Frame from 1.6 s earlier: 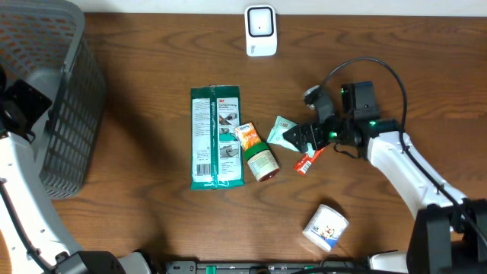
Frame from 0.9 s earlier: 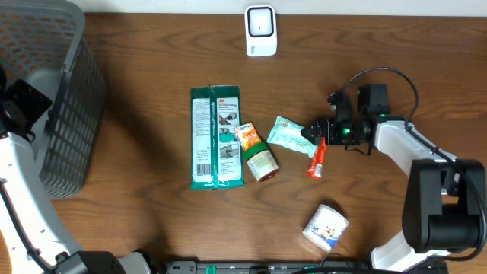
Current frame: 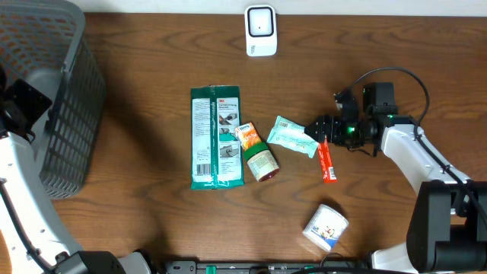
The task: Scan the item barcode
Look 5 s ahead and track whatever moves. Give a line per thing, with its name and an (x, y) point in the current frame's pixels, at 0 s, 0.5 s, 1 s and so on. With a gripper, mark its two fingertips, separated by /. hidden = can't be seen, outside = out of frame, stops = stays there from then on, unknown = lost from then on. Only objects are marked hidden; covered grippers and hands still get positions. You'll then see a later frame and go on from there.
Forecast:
robot's right gripper: (306, 130)/(326, 135) (295, 144)/(314, 154) (300, 133)/(317, 143) (293, 135)/(311, 142) (300, 139)/(300, 139) (315, 128)/(315, 128) (312, 129)/(312, 129) (317, 121)/(317, 121) (313, 126)/(319, 127) (305, 138)/(317, 140) (305, 144)/(322, 149)

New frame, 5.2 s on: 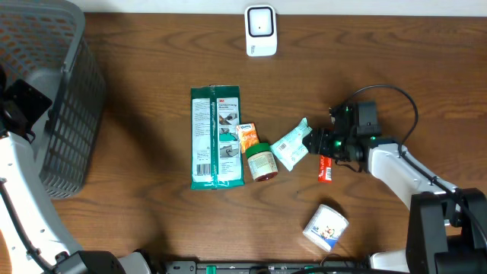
mint green wipes pack: (295, 144) (295, 144) (294, 144) (293, 144) (295, 143) (297, 140) (300, 137) (299, 140) (298, 142) (303, 138) (307, 135)
robot's right gripper: (304, 140)/(321, 145) (303, 136)/(318, 143) (303, 133)/(320, 143) (298, 127)/(308, 134) (298, 140)/(298, 140) (307, 137)/(307, 137) (309, 127)/(309, 127) (307, 129)/(307, 129) (307, 131)/(307, 131) (312, 123)/(312, 123) (316, 120)/(316, 120)

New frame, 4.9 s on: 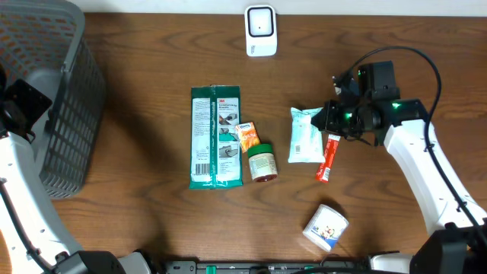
mint green wipes pack: (307, 135) (308, 134) (309, 133) (310, 132) (309, 136) (309, 138) (307, 137) (302, 134) (296, 131) (301, 91) (295, 40)
robot's right gripper: (315, 121)/(315, 121) (319, 115)/(319, 115) (317, 116)/(317, 116) (316, 115)/(316, 115) (313, 120)/(313, 120) (314, 123)/(314, 123) (314, 123)/(314, 123) (314, 122)/(314, 122) (302, 114)/(302, 114) (308, 92)/(308, 92) (297, 16)/(297, 16)

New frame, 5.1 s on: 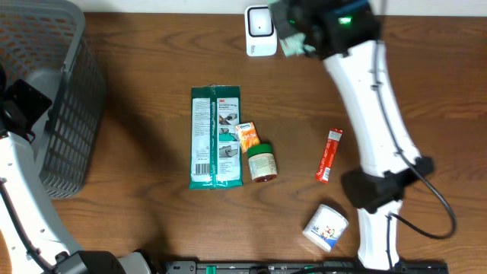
mint green wipes pack: (289, 29) (257, 11) (252, 11) (257, 9) (254, 10) hidden hidden hidden (351, 70) (406, 125) (411, 134)
robot's right gripper: (286, 4)/(286, 4) outside (241, 5)/(241, 5) (246, 1)/(246, 1) (244, 8)/(244, 8) (235, 16)/(235, 16) (238, 15)/(238, 15) outside (381, 56)/(381, 56) (408, 115)/(408, 115) (393, 124)/(426, 127)

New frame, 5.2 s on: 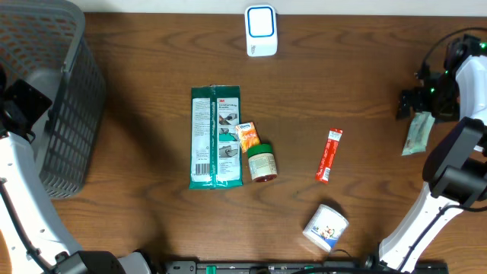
red stick sachet: (329, 156) (329, 156) (329, 156) (328, 156) (324, 156) (303, 138) (298, 133) stops
robot's right gripper: (399, 118)/(434, 122) (400, 119)/(436, 127) (369, 108)/(384, 119) (327, 127)/(345, 133) (321, 156)/(331, 158) (297, 131)/(301, 134) (303, 122)/(309, 130) (296, 110)/(316, 128) (286, 113)/(315, 130) (279, 112)/(309, 126) (279, 116)/(309, 131)

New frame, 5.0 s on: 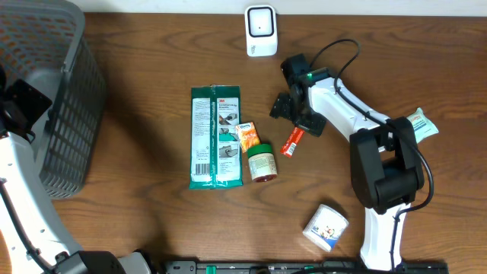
red stick sachet: (298, 132) (298, 132) (300, 134) (304, 136) (306, 137) (307, 138) (309, 140) (310, 140) (314, 139) (316, 140) (318, 141)
robot's right gripper: (279, 116)/(309, 131) (278, 114)/(308, 129) (280, 114)/(308, 128) (298, 133)/(316, 142) (302, 135)/(318, 146) (307, 136)/(314, 142) (308, 137)/(313, 140) (311, 138)/(311, 138) (315, 137)/(315, 137) (316, 137)/(316, 137) (319, 138)/(319, 138)

